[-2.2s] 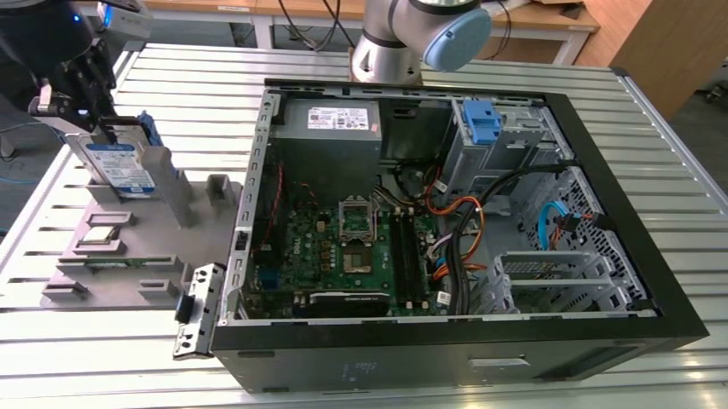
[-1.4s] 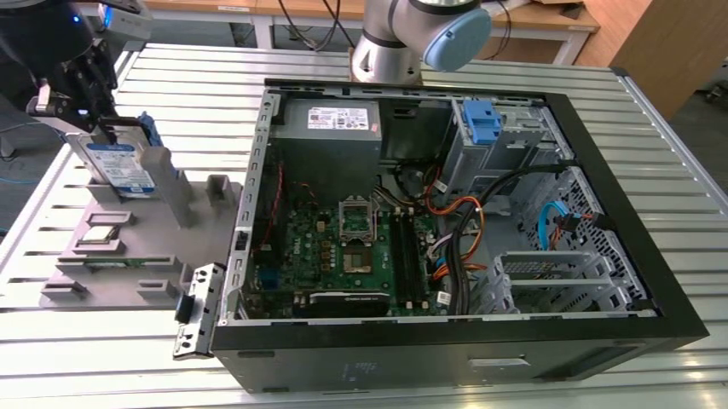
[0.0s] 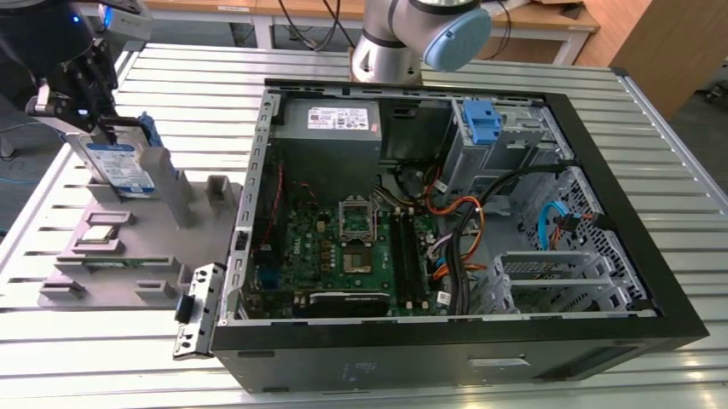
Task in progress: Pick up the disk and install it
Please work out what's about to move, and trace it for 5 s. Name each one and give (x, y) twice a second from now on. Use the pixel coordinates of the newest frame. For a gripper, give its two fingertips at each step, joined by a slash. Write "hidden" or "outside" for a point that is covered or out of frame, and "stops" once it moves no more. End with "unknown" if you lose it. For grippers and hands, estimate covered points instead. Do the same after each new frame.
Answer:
hard disk in blue caddy: (125, 164) (123, 160) (122, 159) (122, 158) (122, 158) (120, 154) (118, 150) (116, 146) (113, 142) (111, 138) (109, 133)
gripper: (114, 138)/(107, 153) (112, 134)/(105, 149) (111, 132)/(103, 146) (111, 132)/(103, 146) (111, 132)/(103, 146) (108, 128)/(101, 143) (104, 121)/(96, 136) (104, 121)/(96, 135) (104, 120)/(96, 135) (102, 118)/(94, 133) (97, 109)/(89, 124)

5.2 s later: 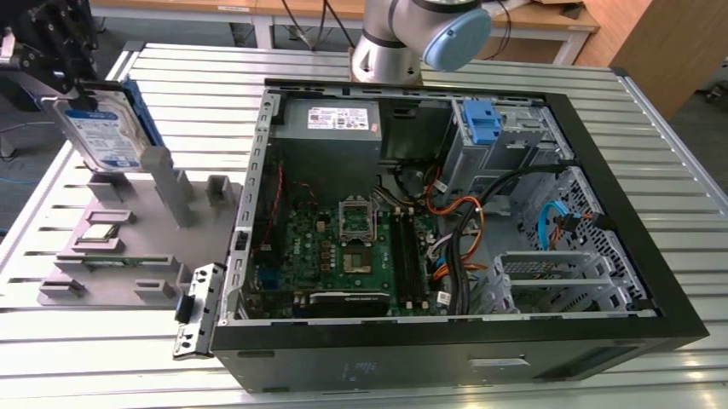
hard disk in blue caddy: (108, 132) (101, 119) (95, 106) (90, 97) (89, 94) (89, 94) (89, 94) (88, 93) (88, 92) stops
gripper: (94, 105)/(86, 119) (87, 92)/(78, 107) (79, 78)/(70, 93) (73, 68)/(63, 83) (73, 68)/(63, 83) (73, 68)/(63, 83) (73, 68)/(63, 83) (73, 67)/(64, 82) (73, 67)/(64, 82) (71, 63)/(61, 78) (67, 57)/(57, 72)

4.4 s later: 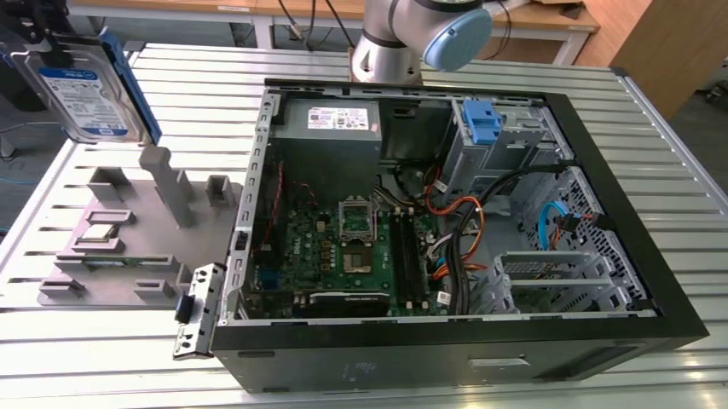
hard disk in blue caddy: (88, 91) (86, 88) (84, 85) (83, 83) (82, 82) (82, 81) stops
gripper: (72, 65)/(62, 80) (68, 58)/(57, 73) (67, 56)/(56, 71) (66, 56)/(56, 70) (65, 54)/(55, 69) (65, 54)/(55, 69) (65, 53)/(54, 68) stops

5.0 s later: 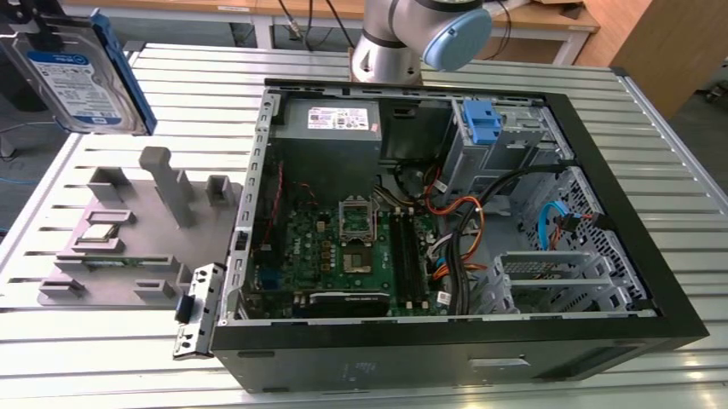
hard disk in blue caddy: (80, 76) (78, 75) (78, 75) (77, 73) (76, 70) (72, 65) (69, 59) (68, 58) (68, 56) stops
gripper: (62, 49)/(51, 64) (61, 47)/(50, 62) (61, 47)/(50, 62) (61, 47)/(50, 62) (58, 42)/(47, 57) (53, 34)/(42, 49) (51, 30)/(39, 45) (49, 28)/(37, 42) (48, 27)/(37, 41) stops

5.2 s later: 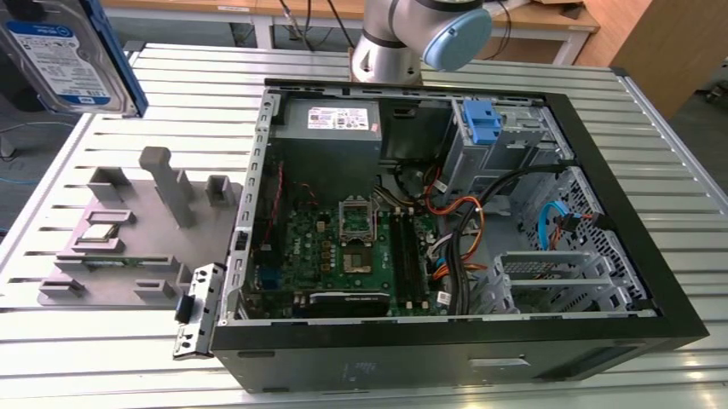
hard disk in blue caddy: (65, 51) (64, 50) (64, 49) (64, 47) (64, 47) (64, 46) (63, 43) (60, 39) stops
gripper: (45, 20)/(33, 35) (44, 19)/(32, 34) (43, 18)/(31, 33) (42, 16)/(30, 31) (42, 15)/(29, 29) (43, 15)/(31, 29) (42, 12)/(29, 27) (38, 7)/(25, 21) stops

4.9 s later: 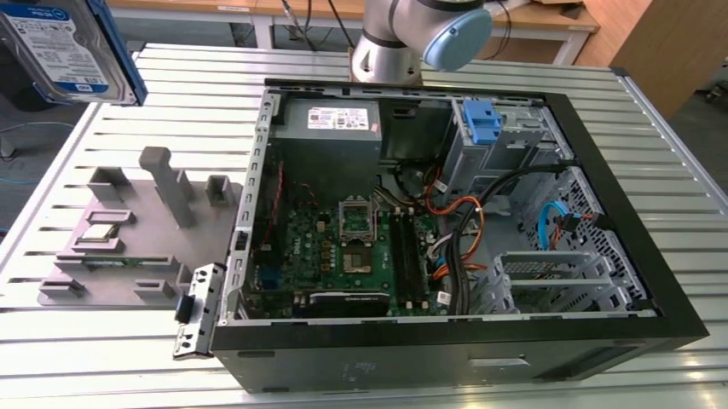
hard disk in blue caddy: (63, 36) (69, 36) (74, 36) (77, 36) (78, 36) (78, 35) (78, 35) (80, 34) (85, 34) (94, 34) (104, 35)
gripper: (40, 3)/(27, 18) (46, 3)/(34, 18) (53, 4)/(41, 18) (56, 4)/(44, 18) (55, 3)/(43, 17) (54, 1)/(42, 16) (54, 1)/(42, 15) (58, 1)/(46, 15) (64, 1)/(52, 16) (72, 1)/(61, 16) (84, 1)/(73, 16)

